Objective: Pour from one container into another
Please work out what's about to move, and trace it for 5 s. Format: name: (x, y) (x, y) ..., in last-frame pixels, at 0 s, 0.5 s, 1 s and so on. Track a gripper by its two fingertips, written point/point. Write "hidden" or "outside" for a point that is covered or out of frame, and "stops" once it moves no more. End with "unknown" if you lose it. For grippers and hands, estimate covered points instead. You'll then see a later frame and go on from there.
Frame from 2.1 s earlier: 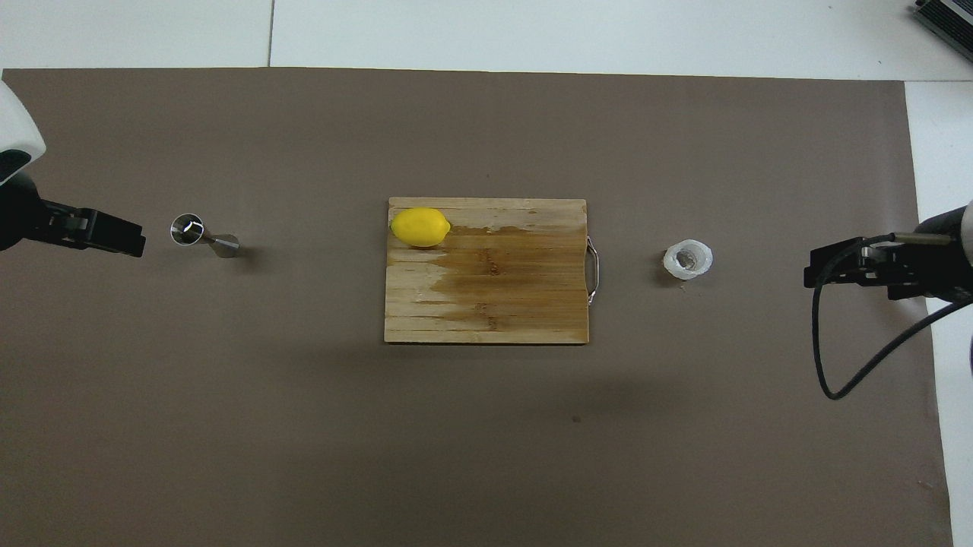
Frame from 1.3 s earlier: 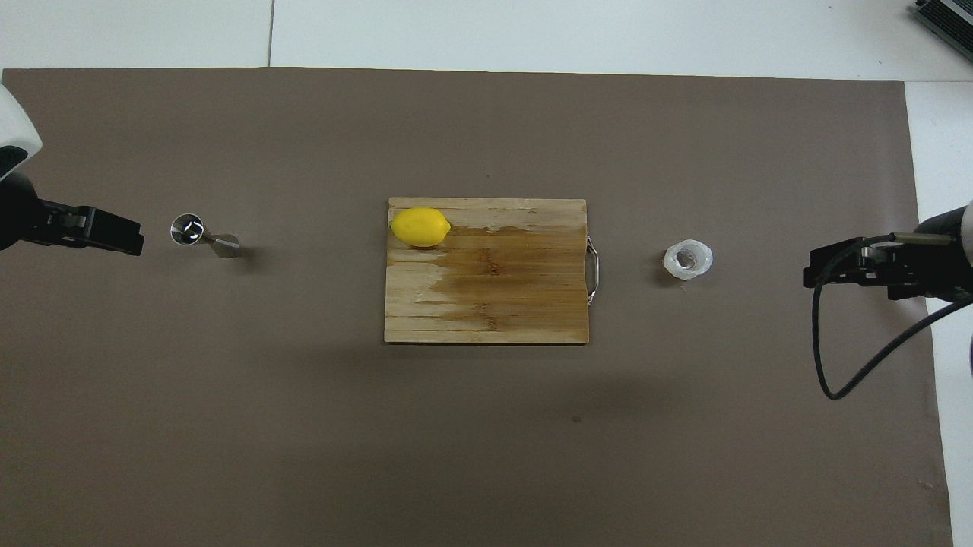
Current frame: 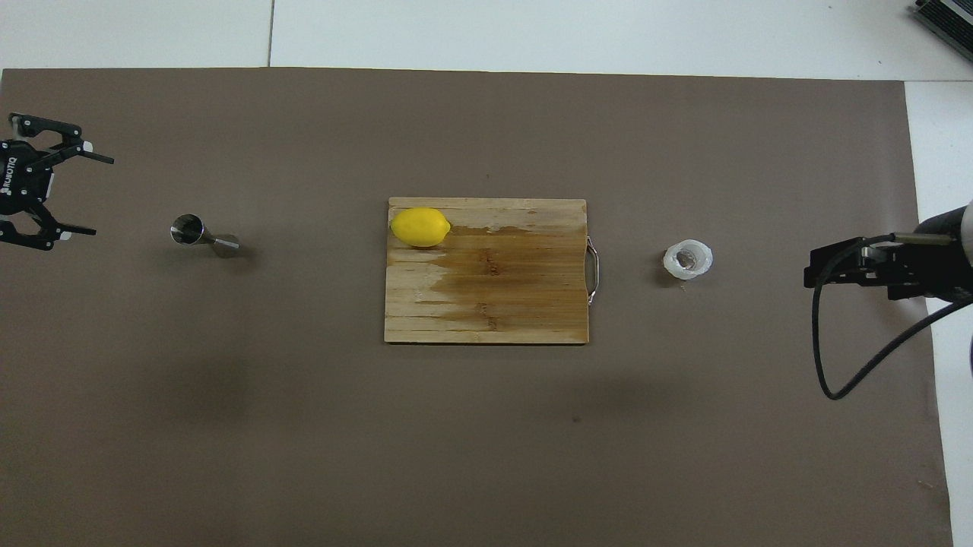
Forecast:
metal jigger: (204, 237) (204, 237) (204, 237) (204, 237) (204, 237) (204, 237) (214, 233) (285, 213) (339, 204) (449, 210) (476, 232)
robot's left gripper: (102, 161)/(85, 227) (118, 178)/(112, 237) (165, 209)/(168, 262) (213, 220)/(221, 271) (208, 224)/(216, 271) (215, 235)/(218, 249) (215, 227)/(219, 242) (308, 206)/(313, 221) (392, 190)/(400, 205) (456, 204)/(464, 219) (480, 226)/(488, 240)

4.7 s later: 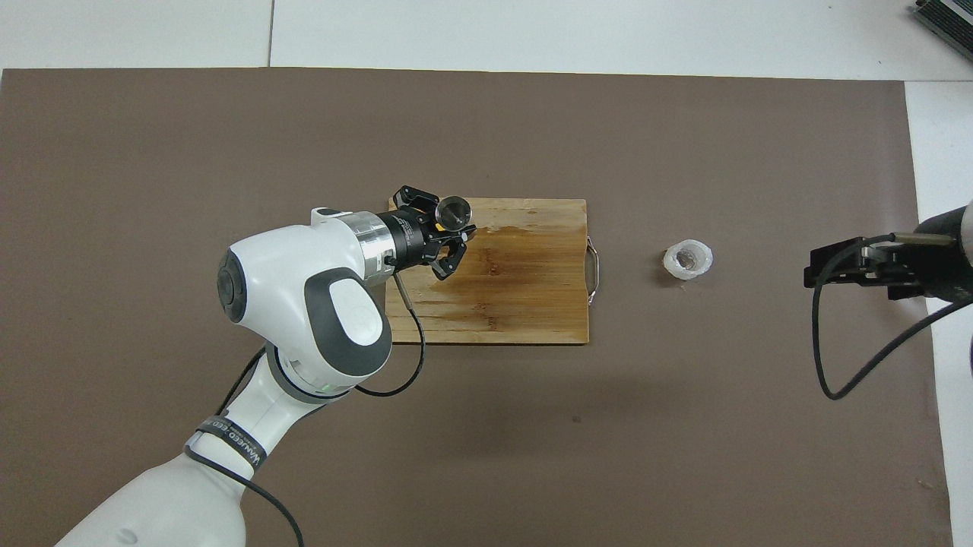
metal jigger: (455, 216) (491, 243) (501, 250) stops
robot's left gripper: (460, 210)/(468, 224) (490, 234)/(498, 248) (503, 244)/(511, 257) (500, 242)/(511, 262) (488, 228)/(513, 277) (490, 235)/(505, 291) (475, 231)/(476, 292) (442, 200)/(419, 259) (399, 198)/(349, 236) (265, 225)/(198, 233) (150, 229)/(65, 226)
robot's right gripper: (887, 286)/(808, 275) (887, 286)/(808, 275) (887, 286)/(808, 275) (887, 286)/(808, 275) (887, 286)/(808, 275) (887, 286)/(808, 275) (887, 296)/(808, 287) (894, 285)/(829, 315) (848, 250)/(823, 314) (781, 233)/(785, 295) (738, 219)/(745, 275)

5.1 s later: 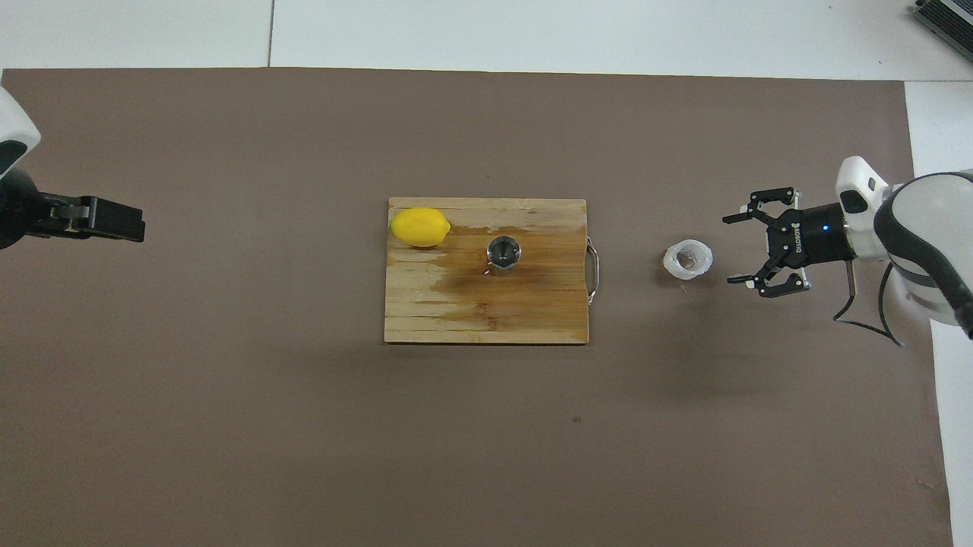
small translucent white cup: (687, 260) (687, 260) (687, 260) (664, 245) (614, 244) (570, 245) hidden hidden hidden (547, 252) (546, 249)
robot's left gripper: (133, 230)/(44, 227) (138, 256)/(51, 252) (136, 258)/(48, 254) (135, 258)/(47, 254) (135, 258)/(47, 254) (135, 258)/(47, 254) (135, 259)/(47, 255) (134, 259)/(46, 254) (119, 258)/(32, 255) (117, 258)/(30, 255) (112, 257)/(24, 256)
robot's right gripper: (725, 220)/(731, 276) (687, 232)/(694, 283) (668, 240)/(673, 277) (645, 233)/(646, 259) (600, 231)/(596, 259) (563, 238)/(560, 268) (542, 249)/(542, 281) (549, 237)/(551, 269) (541, 238)/(545, 268) stops

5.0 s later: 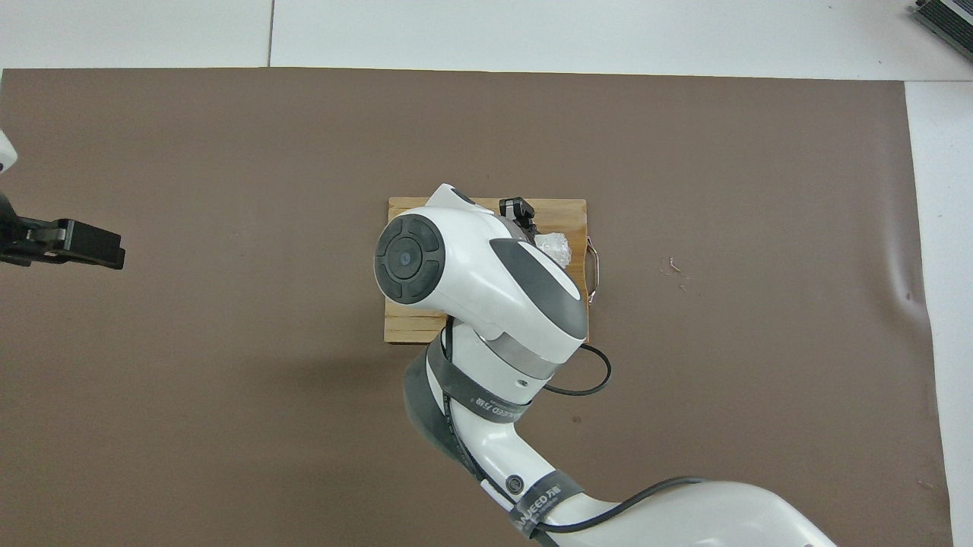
small translucent white cup: (546, 249) (544, 247) (546, 251) (544, 250) hidden hidden (582, 214) (662, 248) (692, 268) (701, 270) (701, 270)
robot's right gripper: (536, 236)/(539, 267) (535, 233)/(538, 264) (537, 236)/(540, 267) (536, 234)/(539, 265) (527, 224)/(526, 255) (536, 219)/(534, 252) (603, 202)/(605, 232) (653, 236)/(653, 264) (672, 254)/(673, 281) (681, 245)/(684, 295) (691, 243)/(686, 298)

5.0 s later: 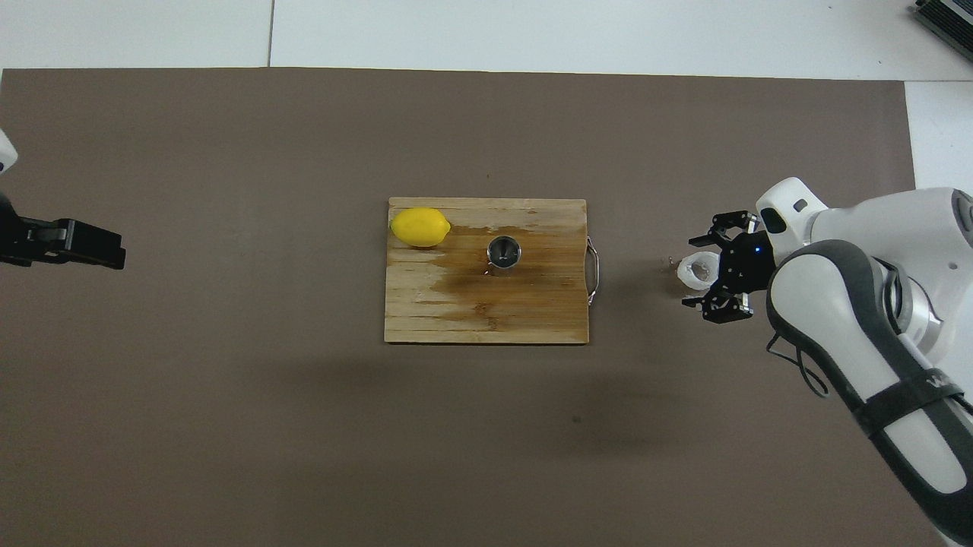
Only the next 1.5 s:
robot's right gripper: (690, 243)/(685, 298) (709, 255)/(684, 303) (748, 264)/(696, 287) (833, 272)/(756, 271)

